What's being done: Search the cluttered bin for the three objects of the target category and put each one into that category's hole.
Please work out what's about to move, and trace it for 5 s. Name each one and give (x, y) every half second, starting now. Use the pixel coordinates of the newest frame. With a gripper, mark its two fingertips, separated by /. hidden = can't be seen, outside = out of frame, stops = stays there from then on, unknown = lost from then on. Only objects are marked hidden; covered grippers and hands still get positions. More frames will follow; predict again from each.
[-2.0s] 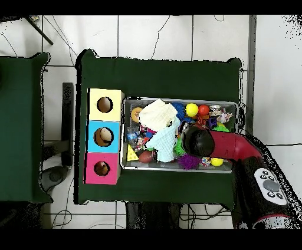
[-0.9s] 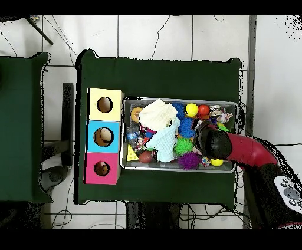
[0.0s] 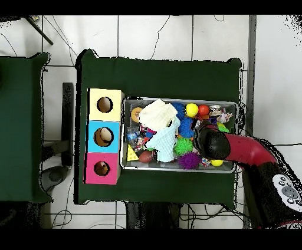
gripper: (197, 120)/(206, 123) (185, 118)/(194, 120) (184, 122)/(192, 123) (194, 124)/(202, 126) (197, 124)/(205, 127) (195, 124)/(203, 127) (196, 127)/(204, 130) (199, 129)/(206, 132) stops

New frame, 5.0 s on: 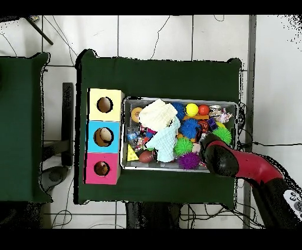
gripper: (200, 129)/(208, 132) (200, 130)/(208, 132) (201, 130)/(209, 132) (205, 129)/(213, 131) (205, 128)/(214, 130) (203, 127)/(212, 129) (198, 124)/(207, 125) (199, 124)/(208, 126) (206, 125)/(206, 125) stops

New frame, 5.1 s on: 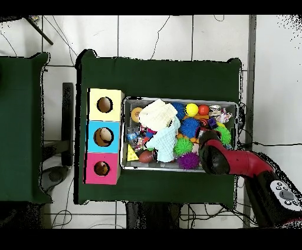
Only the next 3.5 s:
orange and black ball: (202, 126) (203, 128) (202, 137) (200, 143) (194, 147) (189, 150) (184, 151) (177, 152)
blue spiky ball: (191, 128) (191, 128) (190, 129) (189, 129) (188, 130) (188, 130) (187, 132) (185, 135)
gripper: (205, 125)/(206, 125) (206, 131)/(206, 131) (204, 140)/(204, 140) (202, 146)/(202, 146) (197, 149)/(197, 149) (191, 152)/(192, 152) (187, 152)/(188, 152) (176, 156)/(177, 156)

